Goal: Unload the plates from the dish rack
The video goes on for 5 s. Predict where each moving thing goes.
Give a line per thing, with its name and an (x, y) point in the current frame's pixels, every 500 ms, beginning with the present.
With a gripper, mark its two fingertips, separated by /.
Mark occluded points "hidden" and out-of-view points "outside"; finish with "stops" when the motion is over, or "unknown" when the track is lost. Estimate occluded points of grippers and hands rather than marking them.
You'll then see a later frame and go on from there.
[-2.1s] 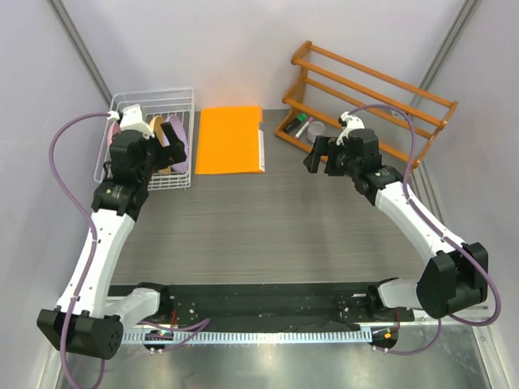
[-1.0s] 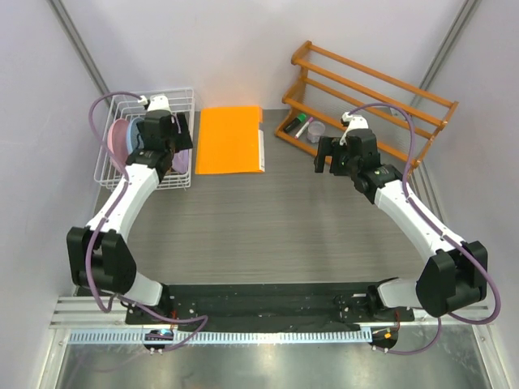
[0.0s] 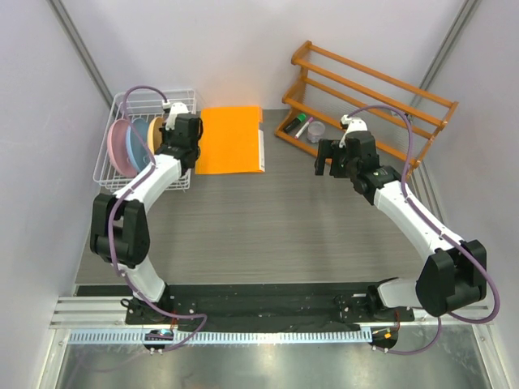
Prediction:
purple plate: hidden (171, 130) (195, 128) (254, 156) (271, 173) (281, 182) (284, 196) (286, 210) stops
robot's left gripper: (165, 146)/(165, 145) (160, 135)/(160, 135) (177, 125)/(177, 125) (230, 161)/(230, 161) (243, 169)/(243, 169) (217, 166)/(244, 163) (180, 154)/(210, 147) (156, 158)/(184, 149) (147, 152)/(173, 145) (153, 149)/(154, 149) (148, 145)/(149, 145)
robot's right gripper: (316, 164)/(344, 164) (316, 166)/(344, 166) (308, 164)/(334, 164) (289, 160)/(310, 162) (294, 170)/(298, 171) (307, 184)/(308, 184) (310, 209)/(310, 209) (308, 209)/(321, 211) (315, 197)/(331, 199) stops

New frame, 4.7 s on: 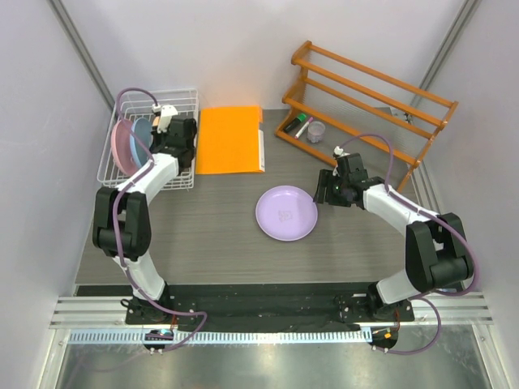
yellow plate: (161, 144) (157, 133) (179, 136) (242, 164) (262, 175) (274, 186) (286, 202) (286, 211) stops
robot's left gripper: (152, 149)/(153, 149) (140, 141)/(141, 140) (178, 136)/(179, 136) (230, 174)/(231, 173) (242, 180)/(243, 180) (219, 174)/(246, 172) (168, 159)/(199, 155) (155, 160)/(185, 155) (124, 157)/(153, 147) (123, 154)/(146, 146) (128, 152)/(130, 151)
robot's right gripper: (314, 200)/(331, 202) (314, 199)/(331, 201) (305, 182)/(322, 184) (285, 171)/(299, 173) (286, 178)/(291, 179) (299, 189)/(300, 189) (312, 206)/(312, 206) (306, 208)/(319, 210) (320, 198)/(337, 200) (319, 201)/(336, 202) (317, 202)/(334, 203)

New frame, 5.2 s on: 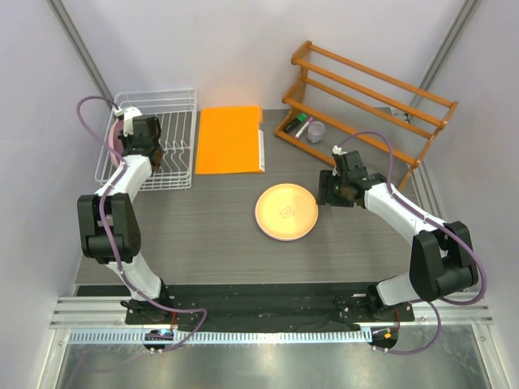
blue plate: hidden hidden hidden (205, 138) (251, 166) (266, 177) (282, 189) (287, 202) (287, 209) stops
robot's left gripper: (128, 154)/(128, 154) (123, 151)/(123, 151) (119, 139)/(119, 139) (186, 151)/(186, 151) (226, 174)/(226, 174) (230, 182)/(235, 182) (190, 170)/(219, 167) (151, 158)/(182, 152) (114, 158)/(143, 147) (101, 153)/(127, 141) (112, 152)/(120, 148)
robot's right gripper: (317, 202)/(334, 203) (316, 202)/(332, 203) (315, 199)/(331, 200) (296, 180)/(309, 182) (281, 175)/(293, 176) (284, 182)/(284, 182) (307, 194)/(308, 194) (312, 209)/(315, 209) (312, 205)/(327, 206) (320, 191)/(338, 192) (317, 193)/(335, 194)

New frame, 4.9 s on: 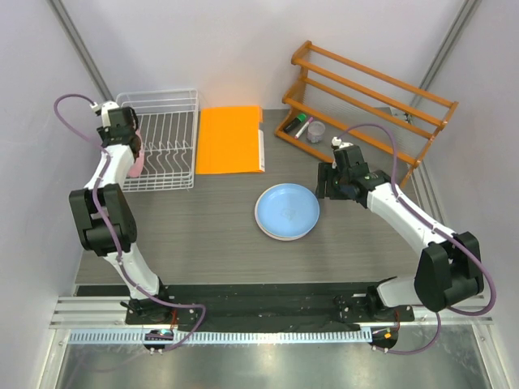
pink plate: (131, 148) (133, 148) hidden (148, 121) (241, 168) (262, 174) (266, 180) (284, 195) (286, 204) stops
robot's left gripper: (112, 152)/(120, 148) (113, 152)/(117, 150) (100, 137)/(103, 136) (133, 132)/(136, 131) (224, 175)/(226, 174) (241, 179)/(244, 179) (226, 180)/(250, 178) (190, 173)/(219, 170) (184, 179)/(214, 175) (184, 178)/(214, 174) (180, 174)/(210, 169)
robot's right gripper: (317, 193)/(335, 194) (316, 194)/(333, 194) (315, 195)/(333, 195) (306, 188)/(323, 189) (284, 176)/(297, 177) (285, 181)/(292, 182) (295, 184)/(295, 184) (315, 200)/(315, 200) (313, 204)/(320, 204) (322, 181)/(346, 182) (351, 193)/(376, 199)

